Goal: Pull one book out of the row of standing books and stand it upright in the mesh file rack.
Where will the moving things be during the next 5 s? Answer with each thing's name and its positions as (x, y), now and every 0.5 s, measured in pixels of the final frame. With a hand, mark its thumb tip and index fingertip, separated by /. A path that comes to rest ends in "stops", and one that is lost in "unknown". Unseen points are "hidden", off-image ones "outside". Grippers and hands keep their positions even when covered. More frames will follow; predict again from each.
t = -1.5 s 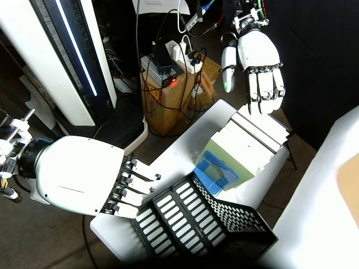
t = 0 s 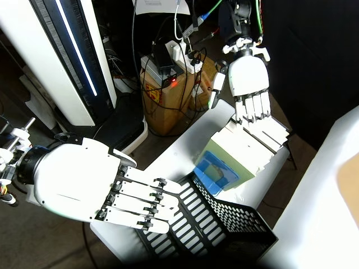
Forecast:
beige book: (243, 144) (238, 140) (233, 137) (228, 133) (223, 130) (218, 127) stops
left robot hand: (135, 166)/(181, 189) (135, 166)/(181, 190) (135, 167)/(181, 190) (136, 165)/(180, 187) (138, 161)/(179, 181) (140, 158)/(178, 175) (171, 137)/(198, 141) (185, 125)/(208, 119) (188, 122)/(213, 111) (189, 122)/(219, 105) (186, 119)/(217, 97)
right robot hand: (211, 108)/(240, 129) (204, 105)/(234, 126) (196, 102)/(228, 122) (202, 97)/(233, 116) (215, 91)/(245, 109) (228, 86)/(257, 101) (241, 93)/(270, 110) (247, 96)/(275, 115) (250, 97)/(279, 116) (256, 93)/(286, 113) (256, 90)/(287, 107)

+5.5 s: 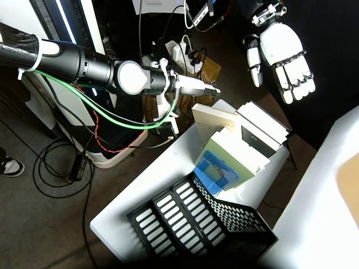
beige book: (218, 127) (218, 127) (219, 128) (220, 130) (219, 138) (217, 136) (214, 132) (216, 130) (220, 129) (224, 128) (227, 130)
left robot hand: (184, 113)/(216, 90) (186, 116)/(221, 98) (190, 123)/(224, 104) (197, 131)/(230, 109) (203, 139)/(225, 122) (198, 136)/(221, 120) (194, 131)/(217, 116) (194, 128)/(219, 113) (197, 128)/(224, 111) (201, 127)/(230, 110) (203, 129)/(234, 110)
right robot hand: (258, 86)/(289, 103) (260, 86)/(291, 102) (259, 87)/(291, 104) (259, 91)/(292, 109) (255, 103)/(283, 126) (259, 95)/(290, 115) (256, 95)/(286, 115) stops

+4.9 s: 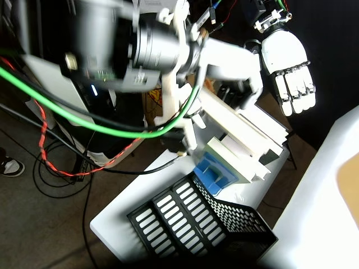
beige book: (228, 127) (225, 143) (204, 173) (186, 197) (200, 206) (221, 211) (242, 216) (249, 222) (253, 231) (250, 232) (236, 234)
green book: (224, 163) (225, 157) (226, 154) stops
left robot hand: (204, 127)/(234, 109) (199, 135)/(232, 114) (181, 157)/(217, 144) (172, 180)/(207, 174) (188, 193)/(221, 185) (210, 197)/(242, 190) (233, 199)/(264, 195) (241, 207)/(272, 205) (243, 224)/(277, 222) (239, 228)/(274, 228) (229, 237)/(261, 239)
right robot hand: (257, 95)/(288, 115) (255, 98)/(285, 120) (254, 99)/(284, 121) (254, 100)/(283, 121) (253, 100)/(282, 121) (253, 100)/(283, 120) (254, 98)/(285, 119) (250, 96)/(283, 117) (245, 99)/(279, 118) (242, 99)/(276, 118) (240, 99)/(272, 118)

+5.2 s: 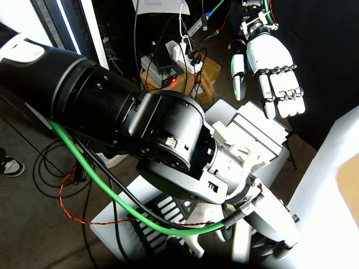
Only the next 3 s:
beige book: (231, 234) (209, 213) (206, 211) stops
left robot hand: (225, 240)/(255, 243) (216, 235)/(280, 241) (209, 221)/(297, 230) (198, 203)/(295, 203) (188, 180)/(272, 176) (174, 169)/(241, 164) (170, 166)/(231, 166)

